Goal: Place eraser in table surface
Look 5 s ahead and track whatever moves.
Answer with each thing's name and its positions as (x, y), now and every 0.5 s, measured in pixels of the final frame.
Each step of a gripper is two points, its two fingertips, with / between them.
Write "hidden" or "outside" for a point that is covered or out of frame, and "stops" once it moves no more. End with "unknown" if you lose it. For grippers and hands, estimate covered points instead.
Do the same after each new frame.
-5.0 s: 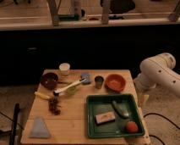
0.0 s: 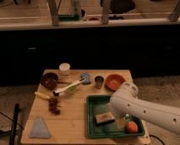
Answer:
robot's right gripper: (120, 128)/(108, 107) (117, 131)/(105, 110) (114, 133)/(103, 112) (112, 134)/(101, 114) (111, 136)/(101, 115) (111, 136)/(101, 116) (111, 134)/(102, 114) (110, 130)/(103, 114) (106, 123)/(104, 119) (103, 119)/(103, 118) (102, 118)/(99, 114)

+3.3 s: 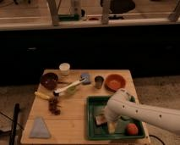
rectangular board eraser: (105, 119) (104, 119) (103, 118) (102, 118) (101, 117) (99, 116) (97, 116) (95, 116) (93, 116) (92, 116) (90, 116)
robot's right gripper: (111, 133)/(103, 113) (107, 126)/(103, 117) (104, 121)/(104, 120) (102, 117)/(101, 116) (104, 121)/(98, 111) (103, 121)/(96, 110) (99, 115)/(98, 114) (97, 115)/(96, 113) (95, 115)/(94, 113) (91, 114)/(90, 113) (89, 114)/(88, 113)

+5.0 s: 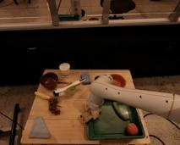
rectangular board eraser: (90, 116) (86, 116) (82, 116) (76, 117) (71, 119) (68, 122) (66, 123) stops
robot's right gripper: (89, 114)/(88, 113) (87, 114)/(86, 113) (83, 114)/(81, 113) (76, 115)/(75, 114) (71, 117)/(69, 116) (67, 120)/(66, 119) (65, 122)/(63, 121) (63, 123)/(61, 122) (69, 125)/(57, 119) (72, 126)/(55, 116) (73, 124)/(55, 114)

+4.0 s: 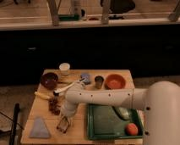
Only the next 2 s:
robot's right gripper: (69, 125)/(57, 119) (72, 126)/(55, 116) (73, 124)/(55, 114) (73, 122)/(55, 112) (73, 120)/(55, 111)

